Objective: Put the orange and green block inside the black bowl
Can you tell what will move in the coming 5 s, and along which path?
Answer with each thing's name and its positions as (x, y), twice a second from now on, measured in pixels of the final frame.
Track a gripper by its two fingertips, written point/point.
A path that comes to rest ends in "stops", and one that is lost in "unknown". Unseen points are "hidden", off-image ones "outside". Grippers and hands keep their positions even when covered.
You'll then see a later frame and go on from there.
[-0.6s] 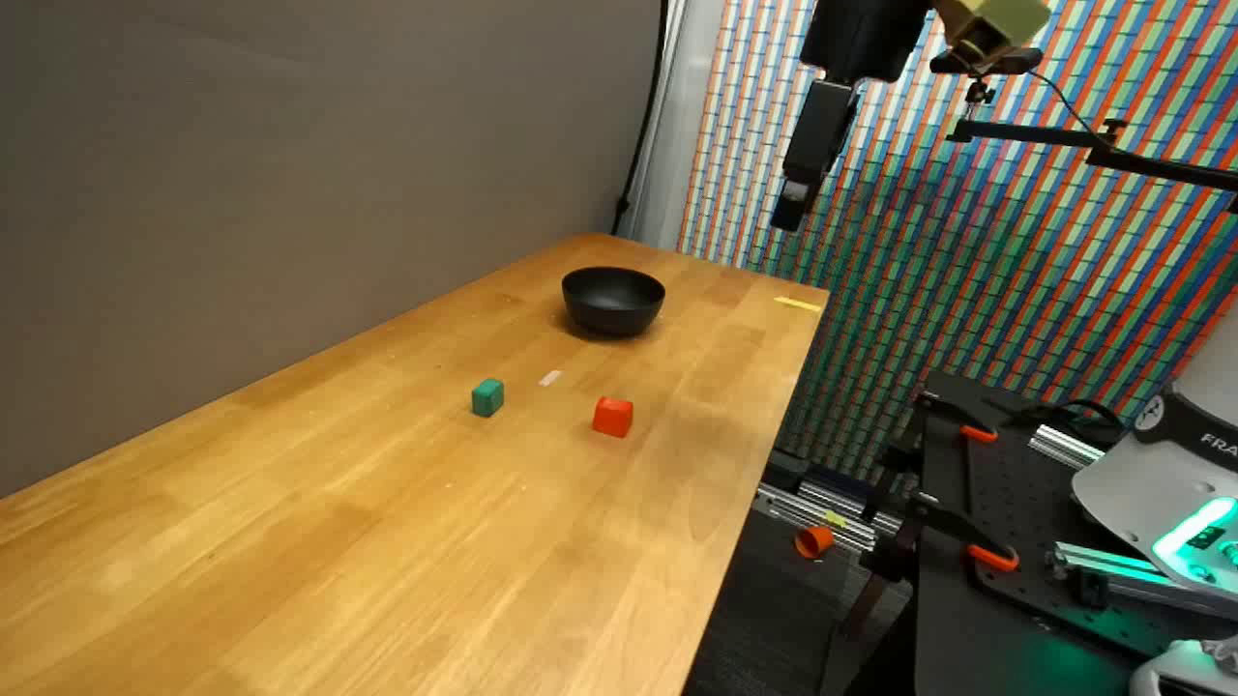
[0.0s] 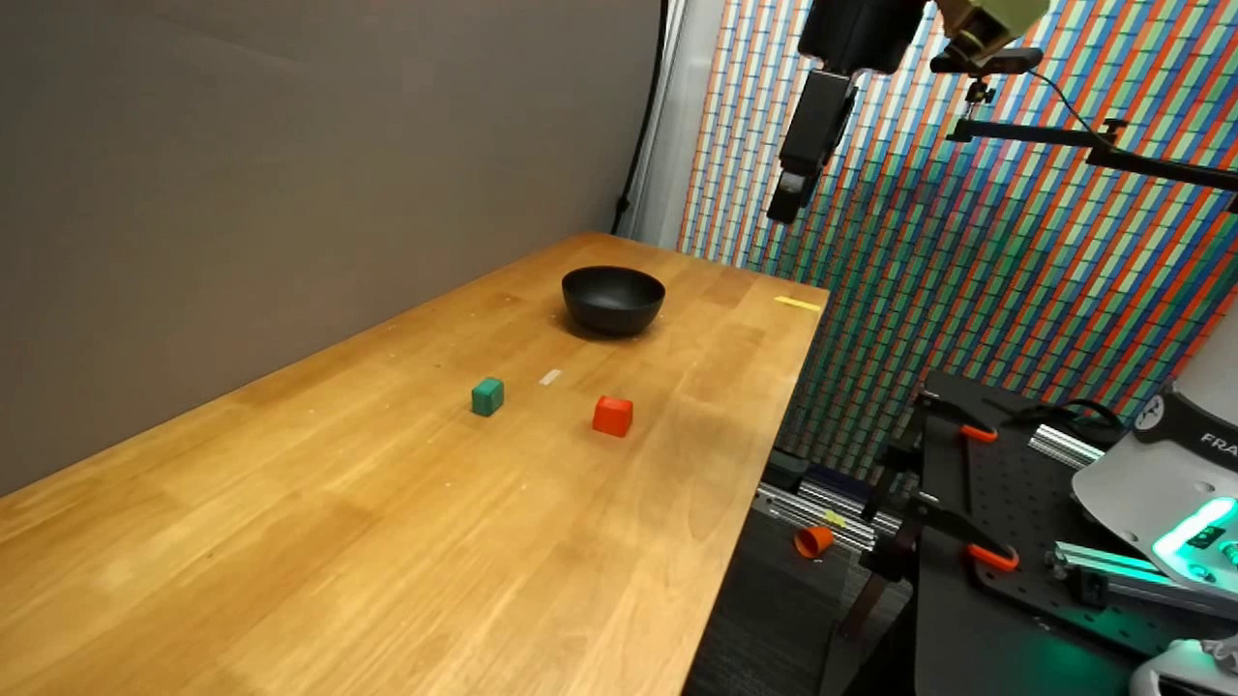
orange block: (613, 416) (613, 416) (613, 416) (613, 416) (614, 414) (615, 380) (618, 306) (630, 276) (609, 298) stops
gripper: (793, 204)/(779, 220) (720, 238)/(697, 262) (646, 328)/(621, 356) (621, 369)/(595, 401) (631, 393)/(609, 429) (622, 395)/(611, 416) (621, 277)/(607, 296) (650, 243)/(623, 274) (577, 294)/(534, 325) (512, 354)/(469, 385) (500, 393)/(463, 425)

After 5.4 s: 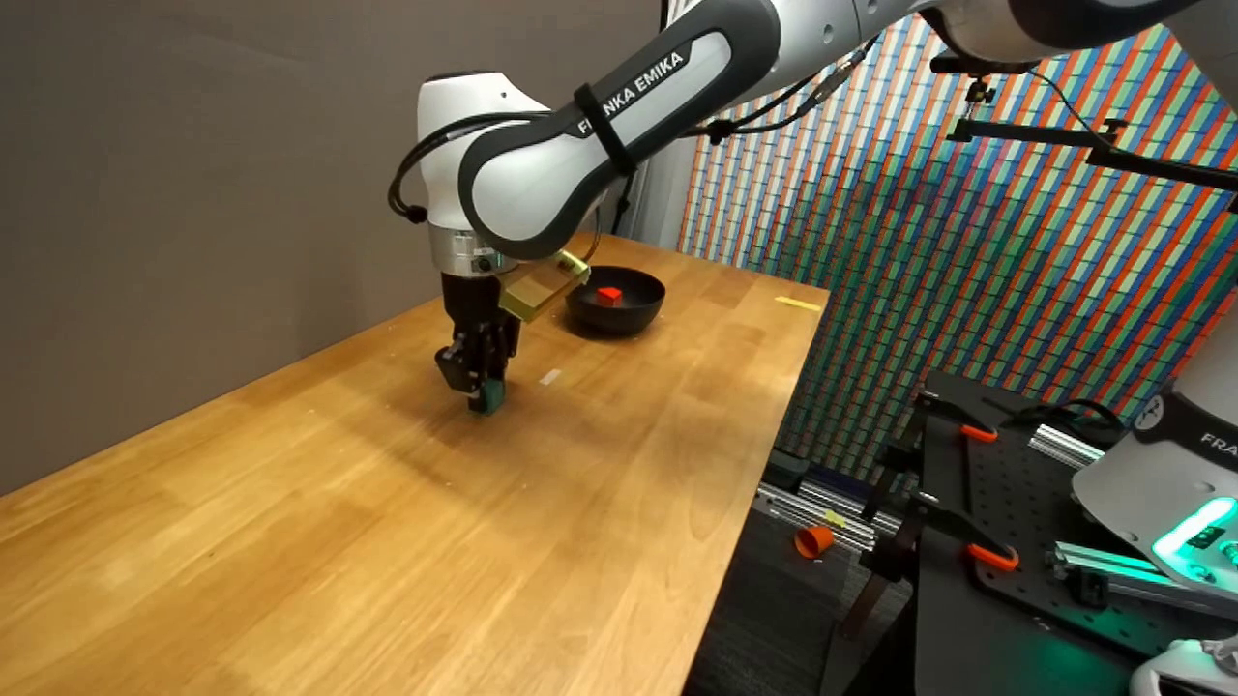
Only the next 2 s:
green block: (489, 394) (542, 320) (594, 246) (631, 306) (629, 307)
gripper: (496, 393)/(479, 410) (531, 285)/(515, 300) (603, 241)/(585, 255) (634, 245)/(597, 274) (634, 251)/(588, 278)

